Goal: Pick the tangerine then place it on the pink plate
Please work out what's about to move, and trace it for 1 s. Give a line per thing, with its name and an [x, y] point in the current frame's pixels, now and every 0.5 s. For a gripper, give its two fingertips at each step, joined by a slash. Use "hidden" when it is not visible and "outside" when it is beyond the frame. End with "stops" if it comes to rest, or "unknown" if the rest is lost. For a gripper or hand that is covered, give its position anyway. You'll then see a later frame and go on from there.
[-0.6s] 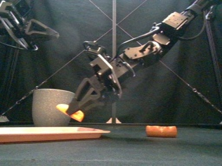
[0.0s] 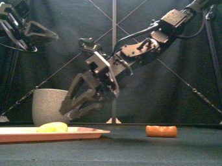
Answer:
right gripper: [61, 112]/[67, 118] [108, 73]/[111, 80] [138, 57]/[139, 65]

